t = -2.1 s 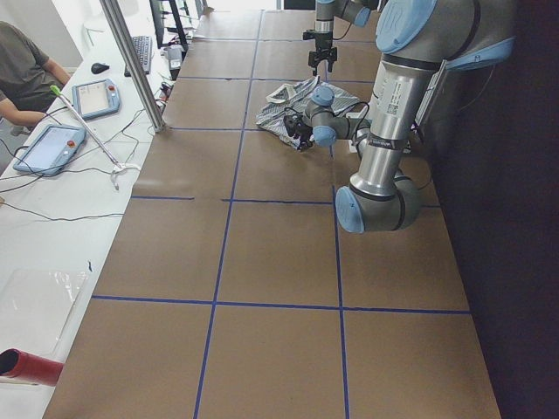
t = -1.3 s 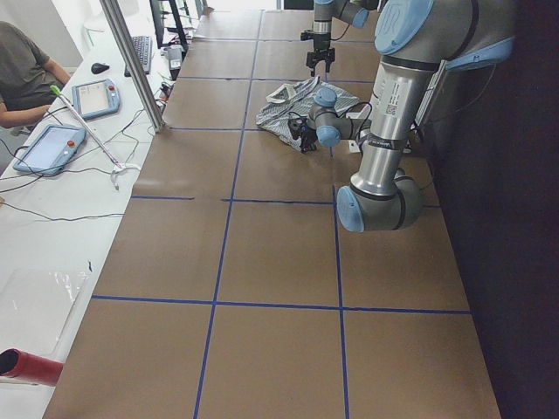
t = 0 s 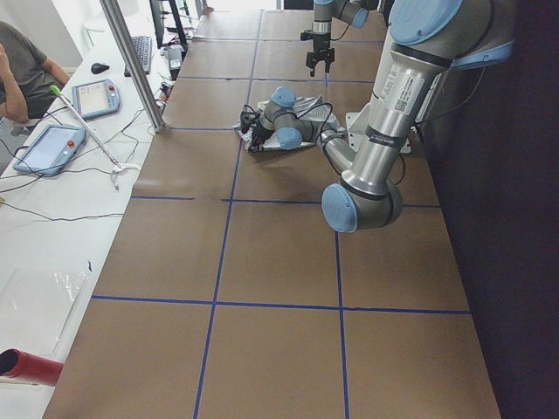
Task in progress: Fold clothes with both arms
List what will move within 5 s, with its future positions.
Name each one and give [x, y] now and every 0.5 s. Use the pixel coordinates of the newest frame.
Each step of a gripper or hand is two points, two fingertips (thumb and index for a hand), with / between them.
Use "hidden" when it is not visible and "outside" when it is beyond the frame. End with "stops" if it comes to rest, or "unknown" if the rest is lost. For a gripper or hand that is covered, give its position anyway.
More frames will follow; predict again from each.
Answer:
striped shirt: [287, 124] [272, 133] [266, 136] [261, 139] stops
robot's left gripper: [250, 151]/[250, 151] [217, 154]/[217, 153] [203, 160]/[203, 160] [208, 163]/[208, 152] [211, 166]/[211, 155] [212, 167]/[212, 156] [214, 168]/[214, 157] [214, 167]/[214, 155] [215, 164]/[215, 153] stops
robot's right gripper: [313, 78]/[326, 74] [311, 77]/[325, 74] [304, 76]/[317, 74] [299, 96]/[309, 90] [302, 111]/[305, 101] [302, 122]/[300, 110] [303, 126]/[300, 114] [306, 117]/[301, 106] [309, 108]/[304, 97] [297, 118]/[293, 108] [289, 124]/[287, 119]

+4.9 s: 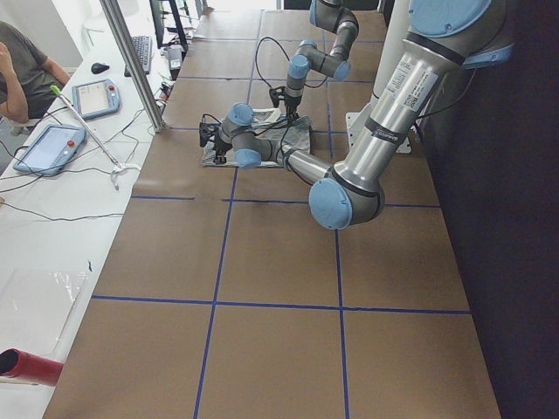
robot's right gripper: [290, 123]/[288, 118] [284, 125]/[282, 119] [281, 126]/[279, 121] [280, 128]/[278, 123] [279, 127]/[279, 125] [277, 124]/[277, 124] [279, 118]/[279, 118] [280, 120]/[278, 112] [280, 112]/[276, 99] [276, 108]/[271, 95] [260, 115]/[256, 101]

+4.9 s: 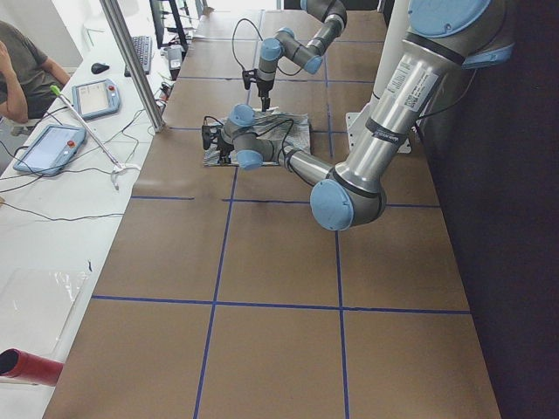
human hand on the left: [2, 48]/[0, 43] [37, 57]/[37, 51] [73, 66]/[73, 59] [92, 71]/[94, 66] [96, 72]/[100, 69] [99, 72]/[106, 73] [95, 68]/[103, 71] [94, 68]/[103, 71] [98, 68]/[106, 68] [102, 67]/[111, 65] [105, 66]/[114, 62]
robot's right gripper: [264, 112]/[260, 99] [249, 124]/[246, 110] [243, 128]/[240, 113] [244, 129]/[241, 114] [243, 127]/[239, 112] [241, 116]/[236, 101] [237, 111]/[233, 96] [233, 107]/[229, 92] [237, 106]/[235, 93] [260, 109]/[260, 97] [282, 113]/[289, 105]

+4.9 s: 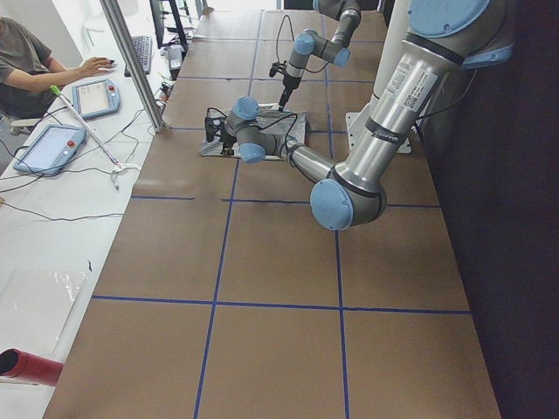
robot's left gripper: [223, 154]/[222, 143] [223, 152]/[222, 140] [223, 152]/[222, 140] [223, 152]/[222, 140] [223, 152]/[222, 140] [223, 152]/[222, 140] [224, 153]/[223, 141] [225, 153]/[224, 141] [229, 151]/[228, 139] [263, 149]/[259, 137] [290, 155]/[285, 143]
robot's right gripper: [280, 112]/[284, 103] [289, 117]/[298, 111] [294, 118]/[303, 112] [294, 119]/[303, 113] [294, 121]/[303, 115] [296, 122]/[303, 117] [298, 121]/[304, 117] [300, 120]/[301, 119] [300, 117]/[300, 117] stops

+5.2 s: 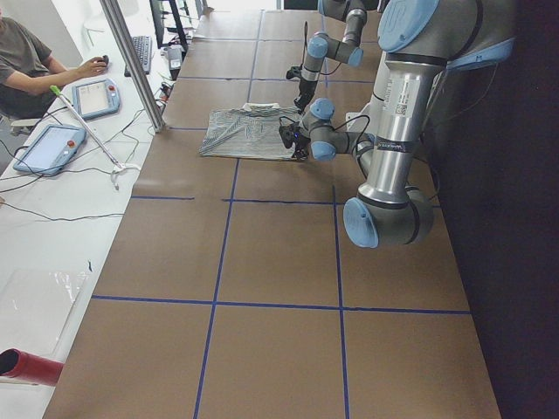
striped shirt: [255, 133] [255, 133] [255, 133] [255, 133] [262, 131] [269, 129] [271, 128] [267, 129] [262, 130] stops
robot's left gripper: [293, 157]/[288, 145] [299, 161]/[294, 150] [303, 162]/[299, 152] [302, 161]/[300, 155] [303, 155]/[302, 155] [319, 136]/[319, 136] [323, 119]/[323, 119] [294, 119]/[294, 119] [272, 124]/[272, 123] [251, 138]/[251, 138] [222, 144]/[221, 133]
robot's right gripper: [300, 115]/[300, 115] [300, 115]/[300, 115] [300, 115]/[300, 115] [300, 115]/[300, 114] [300, 114]/[300, 113] [311, 103]/[311, 103] [311, 92]/[312, 92] [282, 91]/[282, 90] [262, 96]/[263, 96] [246, 106]/[247, 106] [222, 108]/[232, 102]

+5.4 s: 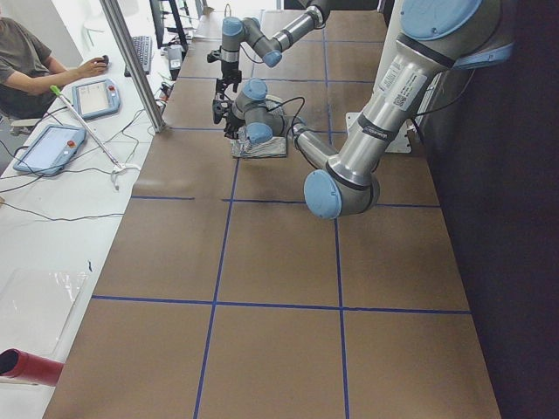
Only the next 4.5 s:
robot's left gripper: [227, 139]/[226, 131] [258, 131]/[258, 131] [262, 135]/[262, 135] [232, 140]/[232, 140] [210, 136]/[210, 136] [224, 134]/[224, 134] [229, 129]/[229, 129] [235, 134]/[235, 134] [256, 135]/[256, 135] [260, 141]/[260, 141]
robot's right gripper: [222, 100]/[234, 94] [228, 95]/[239, 90] [228, 95]/[240, 89] [231, 96]/[242, 90] [235, 99]/[246, 94] [254, 118]/[262, 112] [256, 124]/[257, 124] [238, 120]/[238, 120] [218, 103]/[218, 103] [220, 91]/[220, 91]

